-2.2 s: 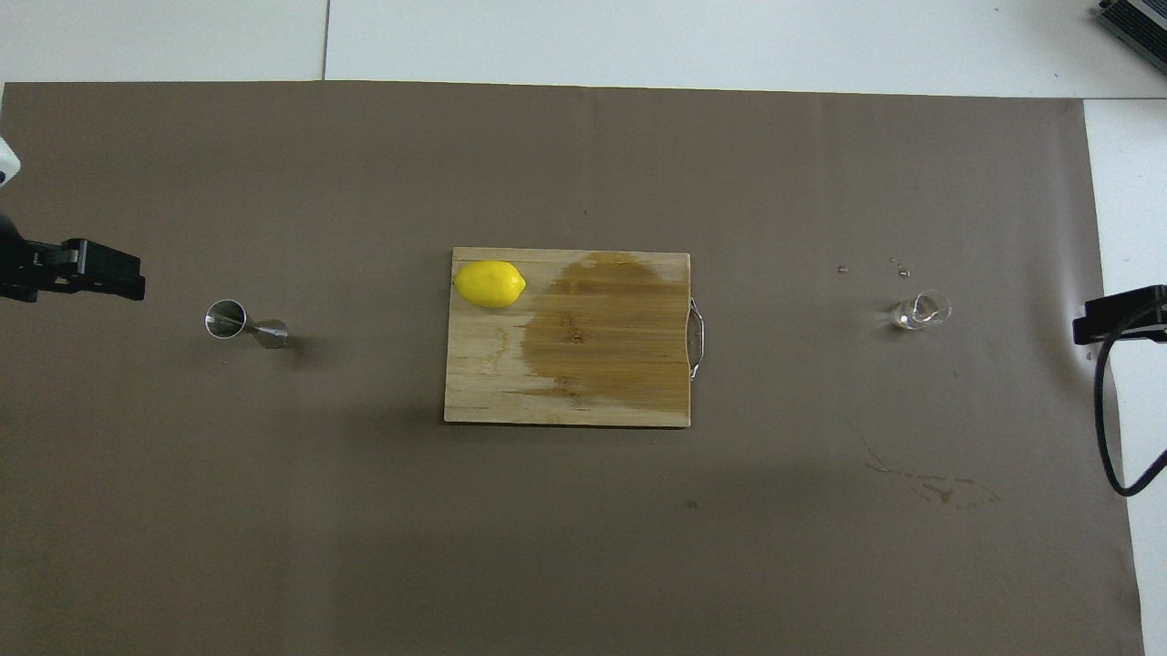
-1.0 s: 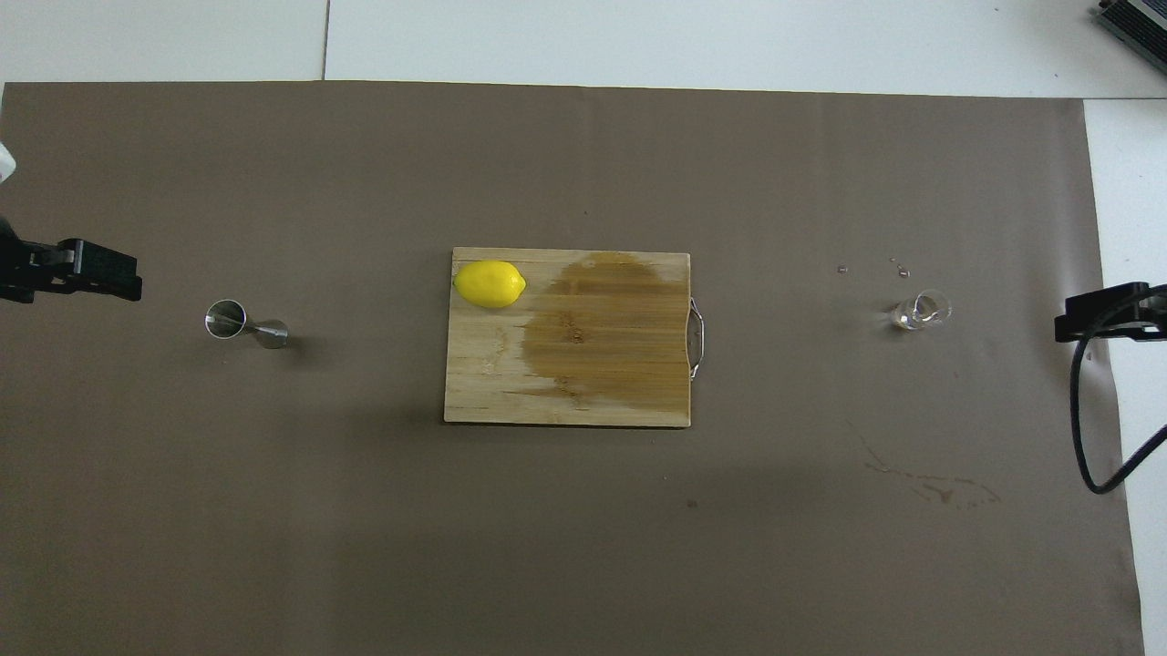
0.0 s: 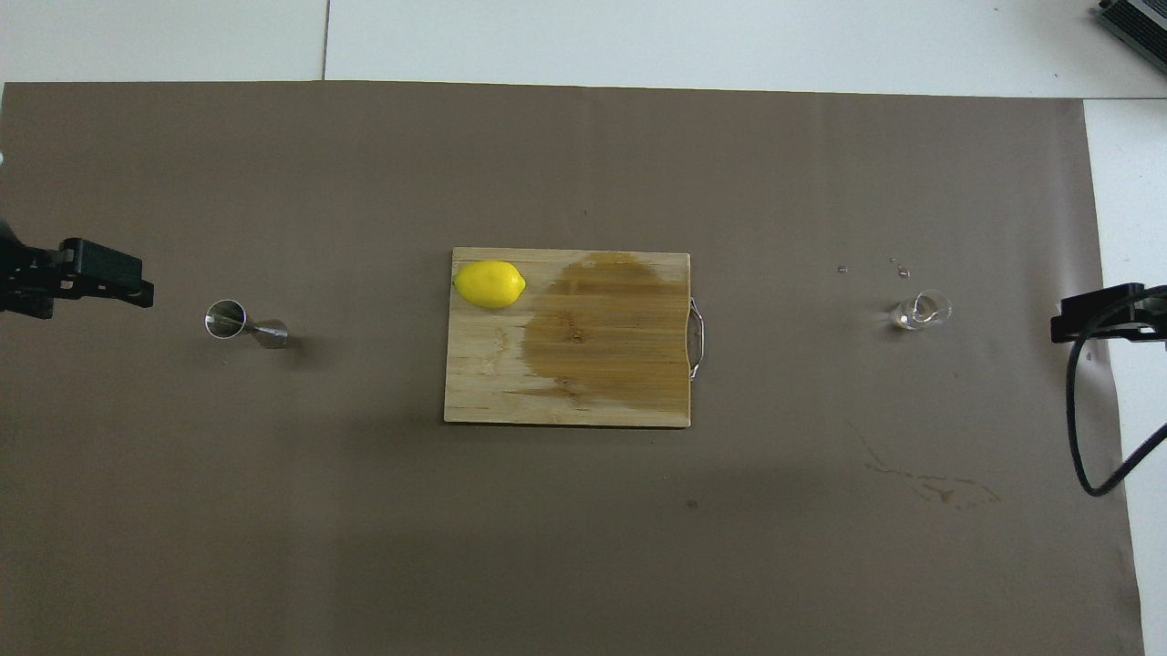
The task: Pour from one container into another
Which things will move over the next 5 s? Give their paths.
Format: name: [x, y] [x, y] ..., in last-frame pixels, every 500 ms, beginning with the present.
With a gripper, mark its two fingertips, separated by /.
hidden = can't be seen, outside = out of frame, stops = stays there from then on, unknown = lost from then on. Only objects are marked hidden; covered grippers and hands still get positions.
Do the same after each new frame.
robot's left gripper: [144, 295]/[51, 309] [144, 258]/[82, 312] [132, 211]/[95, 296] [160, 200]/[124, 282] [232, 195]/[197, 269] [250, 177]/[223, 253] [231, 181]/[210, 257] [194, 204]/[177, 280] [199, 233]/[185, 307] [209, 249]/[200, 322] [206, 271]/[200, 342]

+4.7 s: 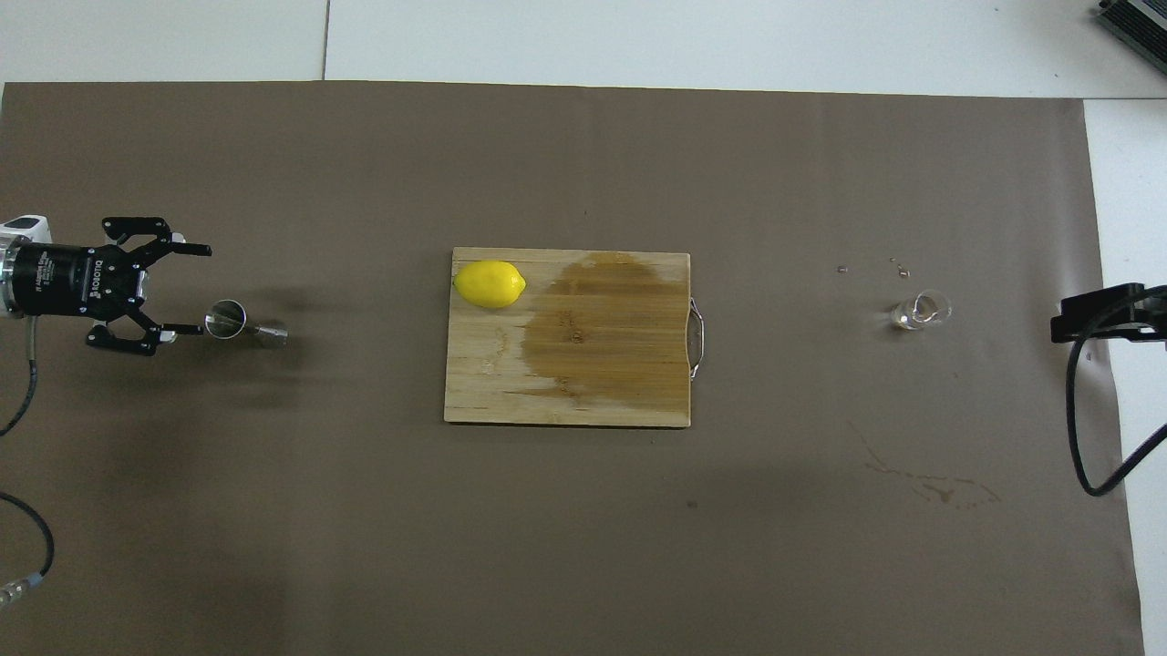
robot's left gripper: [208, 256]/[200, 328] [203, 272]/[199, 342] [219, 280]/[216, 348] [230, 288]/[228, 354] [237, 294]/[235, 360] stops

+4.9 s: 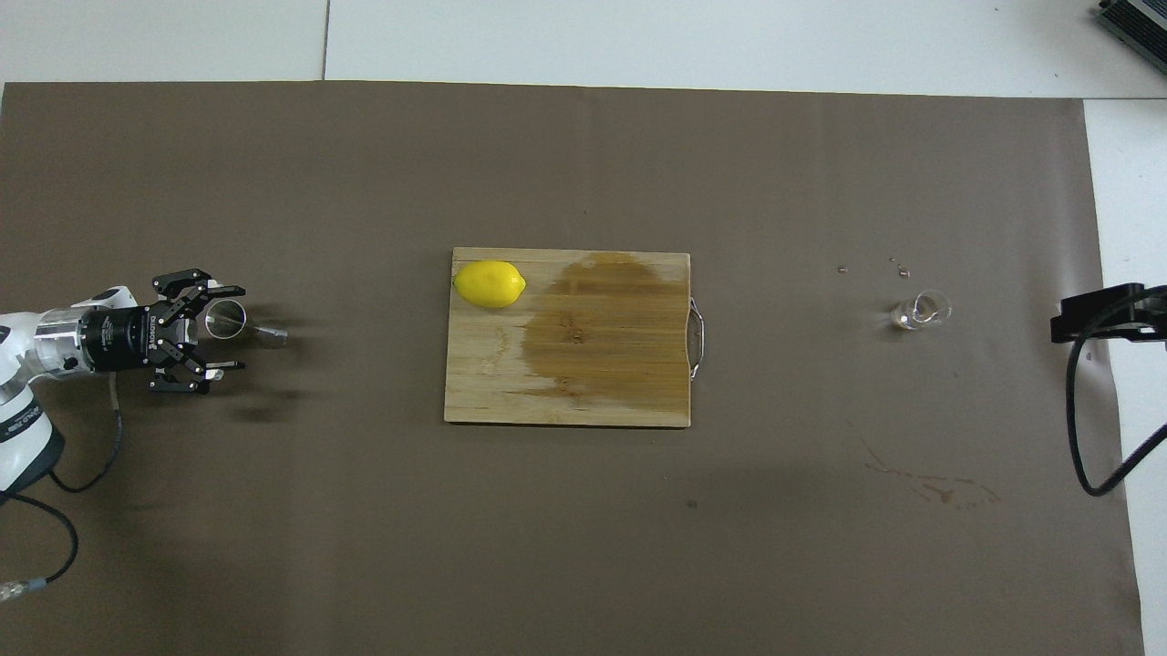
steel jigger: [246, 326] [246, 326] [246, 326] [246, 326] [246, 325] [257, 319] [290, 288] [345, 269] [447, 266] [533, 270] [568, 286]
robot's left gripper: [239, 294]/[239, 362] [235, 294]/[235, 358] [238, 298]/[239, 347] [241, 301]/[242, 340] [243, 303]/[244, 338] [254, 298]/[255, 334] [292, 262]/[290, 301] [350, 242]/[347, 284] [458, 240]/[455, 281] [545, 252]/[544, 291] [588, 276]/[589, 314]

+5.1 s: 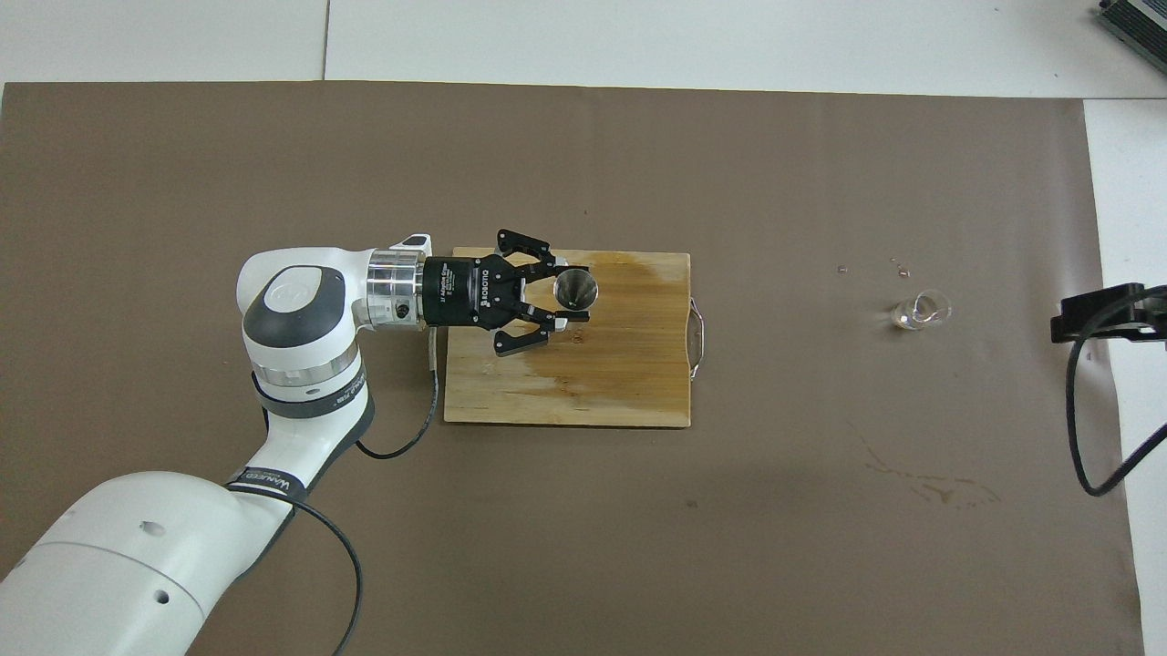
steel jigger: [574, 290] [581, 302] [578, 311] [578, 317] stops
robot's left gripper: [591, 280]/[592, 318] [589, 291]/[590, 327] [587, 295]/[588, 330] [587, 300]/[588, 335] [587, 299]/[587, 336] [577, 284]/[579, 352] [559, 286]/[558, 353] [492, 258]/[487, 329] [410, 227]/[392, 301] [345, 227]/[307, 290] [277, 246]/[213, 276]
robot's right gripper: outside/[1062, 329] outside/[1062, 329] outside/[1062, 329] outside/[1062, 329] outside/[1062, 329] outside/[1062, 329] outside/[1066, 329] outside/[1067, 304] outside/[1099, 297] outside/[1111, 299] [1116, 247]/[1073, 292]

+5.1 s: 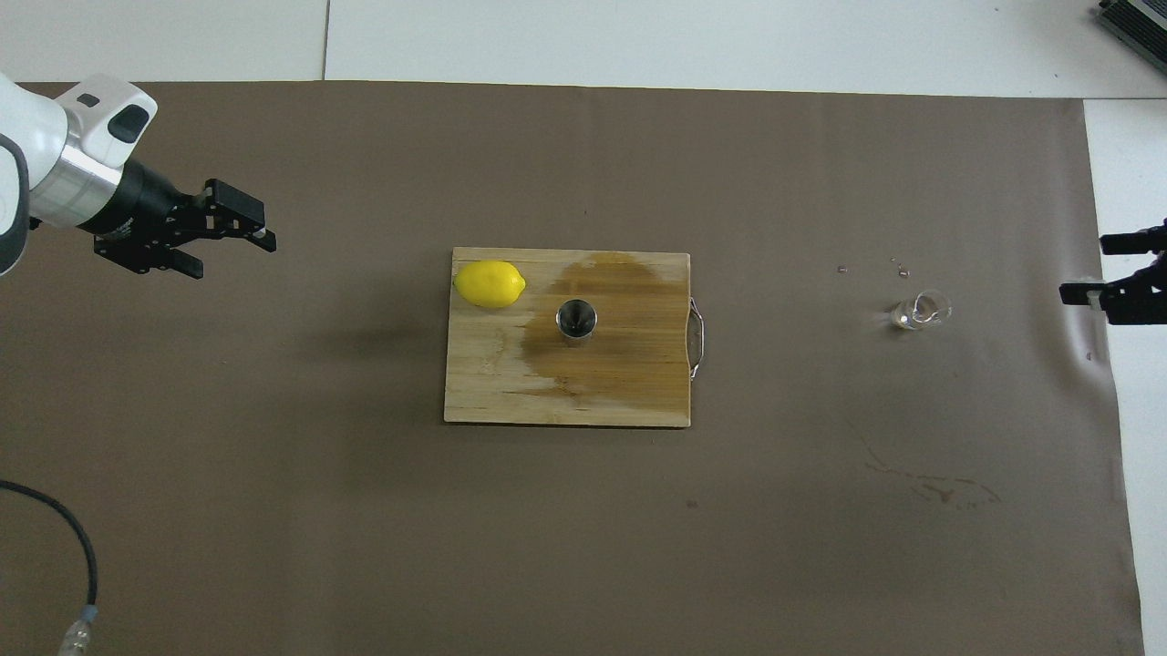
robot's left gripper: [267, 243]/[199, 266] [229, 234]/[150, 233] [189, 246]/[101, 235] [151, 290]/[61, 279] [116, 347]/[23, 348] [93, 376]/outside [129, 400]/[38, 401] [142, 384]/[51, 383] [137, 312]/[44, 310] [126, 271]/[31, 274] [100, 283]/outside
robot's right gripper: [1100, 244]/[1063, 290] [1037, 265]/[1021, 316] [985, 281]/[982, 335] [973, 275]/[972, 335] [956, 279]/[956, 339] [940, 274]/[940, 333] [927, 273]/[927, 333] [925, 278]/[924, 337] [918, 281]/[917, 334] [913, 288]/[912, 326] [911, 290]/[911, 321]

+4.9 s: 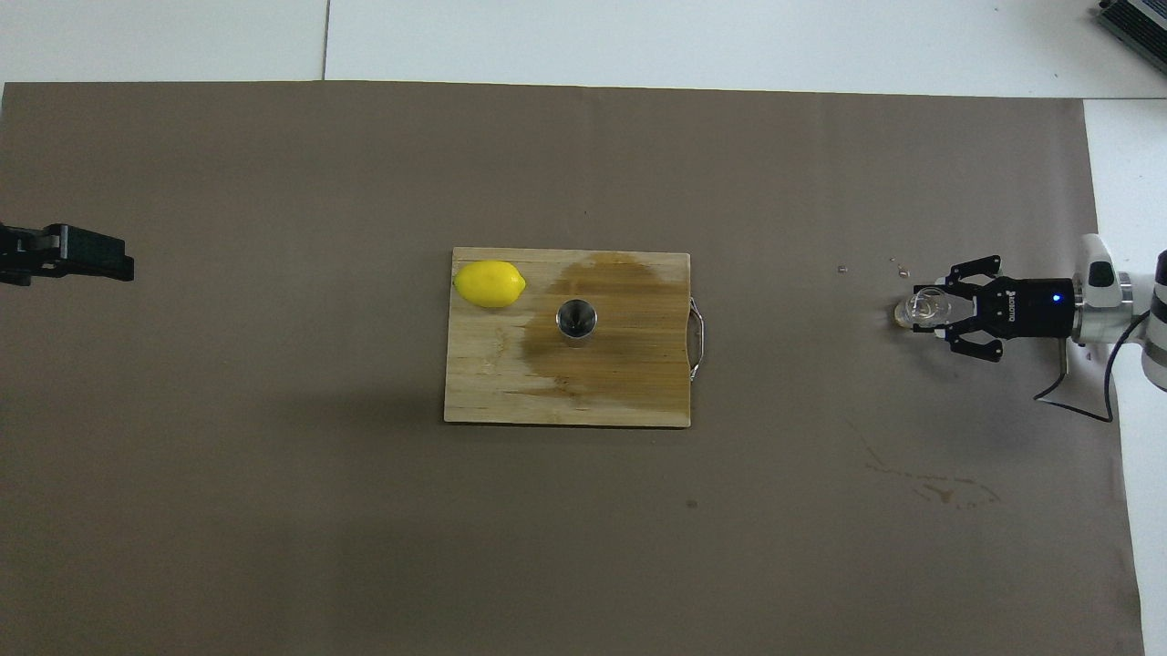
small clear glass: [923, 310] [919, 290] [873, 237] [798, 243] [784, 253] [761, 257] [686, 266] [629, 283] [620, 297] [622, 304] [617, 315]
robot's left gripper: [111, 277]/[12, 284] [100, 293]/outside [120, 293]/[13, 299] stops
robot's right gripper: [911, 291]/[911, 322] [909, 274]/[908, 306] [861, 218]/[858, 253] [784, 230]/[783, 266] [772, 240]/[772, 277] [732, 243]/[732, 281] [672, 253]/[671, 290] [626, 265]/[623, 303] [621, 282]/[619, 320] [622, 293]/[621, 331] [616, 301]/[615, 339]

